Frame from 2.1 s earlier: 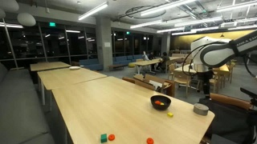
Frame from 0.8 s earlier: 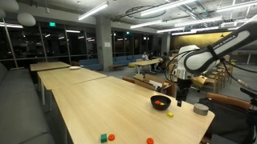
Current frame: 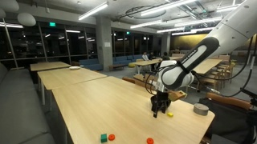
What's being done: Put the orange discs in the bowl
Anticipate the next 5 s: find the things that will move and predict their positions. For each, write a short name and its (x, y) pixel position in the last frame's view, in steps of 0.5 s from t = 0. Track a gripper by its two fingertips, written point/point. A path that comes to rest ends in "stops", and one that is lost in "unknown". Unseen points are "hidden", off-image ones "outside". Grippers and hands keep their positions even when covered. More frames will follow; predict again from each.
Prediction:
orange disc: (150, 141) (150, 141) (150, 141) (150, 141) (150, 141) (150, 141) (150, 141) (150, 141) (150, 141) (150, 141) (156, 128)
gripper: (163, 113)/(156, 117) (158, 118)/(148, 122) (155, 125)/(143, 130) (157, 134)/(142, 137) (159, 139)/(144, 141) (160, 140)/(145, 142) (159, 139)/(144, 141) (158, 139)/(144, 141) (158, 139)/(144, 141) (155, 141)/(147, 142) (156, 135)/(149, 136)

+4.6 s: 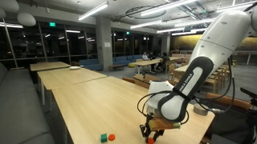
orange disc: (151, 141) (157, 125) (163, 109) (168, 95) (166, 93) (165, 98) (165, 103) stops
gripper: (154, 141)/(147, 142) (158, 132)/(151, 132) (166, 109)/(160, 109) (171, 95)/(166, 95) (168, 93)/(164, 93) (165, 95)/(157, 95) (158, 100)/(149, 102) (150, 102)/(144, 107) (143, 108)/(141, 115) (133, 111)/(133, 120) (123, 119)/(123, 129)

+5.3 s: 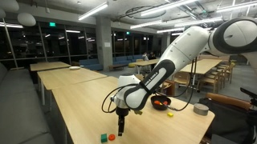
orange disc: (112, 137) (112, 137) (111, 138) (111, 139) (111, 139) (111, 139) (112, 136) (113, 132) (125, 116) (139, 97) (153, 96)
gripper: (120, 124)/(120, 135) (116, 130)/(116, 142) (113, 135)/outside (111, 134)/outside (111, 133)/outside (111, 134)/outside (110, 136)/outside (111, 132)/(111, 138) (122, 111)/(122, 115) (139, 95)/(138, 98) (154, 95)/(152, 97)

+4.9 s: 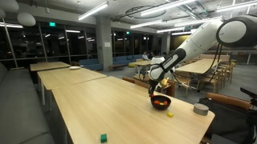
orange disc: (165, 103) (165, 103) (164, 103) (157, 109) (157, 109) (157, 109) (157, 109) hidden hidden hidden hidden
orange disc: (152, 96) (159, 102) (162, 105) (155, 111) (155, 112) (155, 112) (155, 112) (155, 112) (155, 112) hidden hidden
black bowl: (161, 102) (161, 102) (159, 104) (152, 110) (152, 110) (152, 110) (152, 110) (152, 110) (152, 110) hidden hidden
gripper: (152, 94)/(151, 97) (160, 97)/(157, 99) (159, 101)/(155, 107) (151, 106)/(149, 113) (146, 104)/(144, 112) (142, 115)/(144, 123) (150, 125)/(153, 134) (145, 125)/(148, 135) (144, 130)/(145, 142) (145, 135)/outside (145, 136)/outside

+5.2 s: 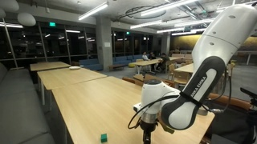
orange disc: hidden hidden hidden hidden (141, 137) (145, 109) (148, 109) (151, 111) stops
gripper: (145, 137)/outside (145, 141)/outside (145, 142)/outside outside (141, 135)/(140, 141) (145, 107)/(144, 112) (154, 100)/(152, 104) (157, 100)/(154, 107) (161, 110)/(160, 119) (173, 131)/(173, 142) (165, 134)/outside

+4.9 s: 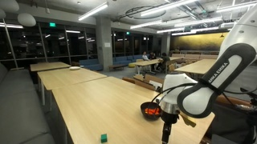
gripper: (167, 133)/outside (166, 138)/outside outside outside outside outside outside outside outside outside (163, 135)/(160, 140)

